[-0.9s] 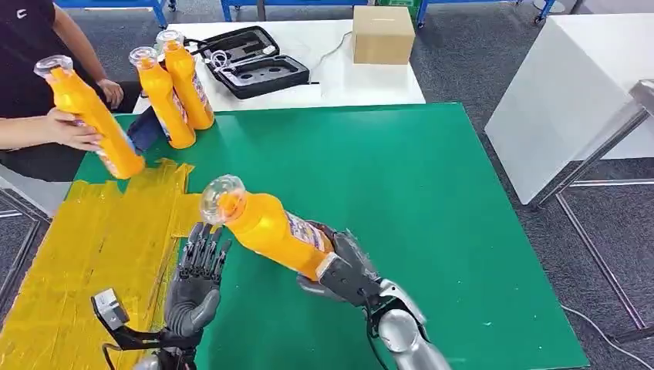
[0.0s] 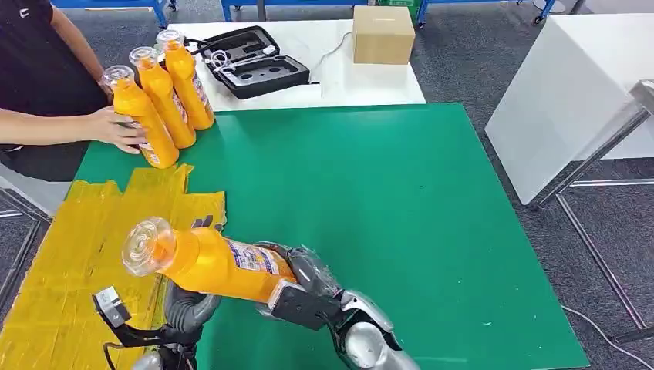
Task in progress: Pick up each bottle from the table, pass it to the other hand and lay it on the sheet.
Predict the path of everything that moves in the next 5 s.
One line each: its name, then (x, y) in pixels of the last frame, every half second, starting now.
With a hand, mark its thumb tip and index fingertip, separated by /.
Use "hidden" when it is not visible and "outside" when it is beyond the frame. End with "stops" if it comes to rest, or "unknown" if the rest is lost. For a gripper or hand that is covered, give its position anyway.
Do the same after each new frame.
orange juice bottle: (220, 264) (219, 263) (220, 275) (234, 280) (244, 287) (280, 274) (315, 261) (350, 247) (329, 237) (295, 238) (265, 243)
left robot hand: (218, 292)/(221, 224) (211, 291)/(213, 225) (208, 299)/(214, 226) (215, 306)/(219, 220) (234, 314)/(223, 231) (230, 313)/(218, 236) (225, 312)/(213, 241) (221, 312)/(208, 246) (257, 317)/(246, 243) (287, 316)/(266, 241) (289, 293)/(256, 227)
right robot hand: (260, 309)/(255, 243) (234, 319)/(241, 254) (244, 323)/(243, 263) (254, 329)/(255, 266) (265, 333)/(262, 269) (294, 319)/(298, 258) (323, 305)/(335, 248) (352, 290)/(372, 237) (338, 282)/(350, 226) (316, 282)/(319, 225) (287, 290)/(289, 235)
human hand on the left: (121, 108)/(141, 125) (106, 78)/(112, 65) (125, 91)/(138, 84) stops

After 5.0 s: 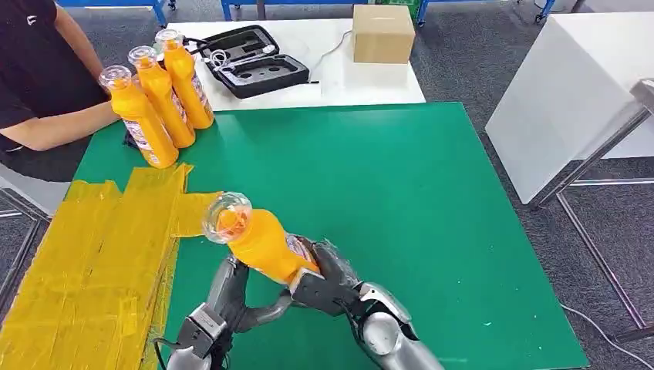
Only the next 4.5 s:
orange juice bottle: (265, 243) (242, 257) (228, 259) (225, 261) (219, 260) (206, 256) (193, 253) (180, 252) (168, 250) (155, 249)
left robot hand: (289, 293)/(256, 227) (279, 296)/(251, 212) (267, 297)/(255, 232) (261, 296)/(256, 242) (247, 291)/(242, 239) (226, 285)/(220, 232) (205, 278)/(199, 224) (192, 273)/(185, 220) (182, 268)/(174, 216) (172, 264)/(163, 213)
right robot hand: (287, 290)/(289, 235) (265, 303)/(265, 245) (252, 308)/(254, 250) (244, 311)/(251, 252) (260, 302)/(264, 243) (289, 288)/(286, 228) (319, 274)/(307, 213) (331, 271)/(317, 210) (339, 272)/(324, 210) (347, 272)/(330, 211)
human hand on the left: (127, 92)/(141, 86) (127, 92)/(141, 86) (127, 92)/(141, 86) (127, 92)/(141, 86) (127, 92)/(141, 86) (127, 92)/(141, 86) (127, 92)/(141, 86) (107, 102)/(124, 102) (82, 114)/(102, 123) (57, 127)/(81, 144)

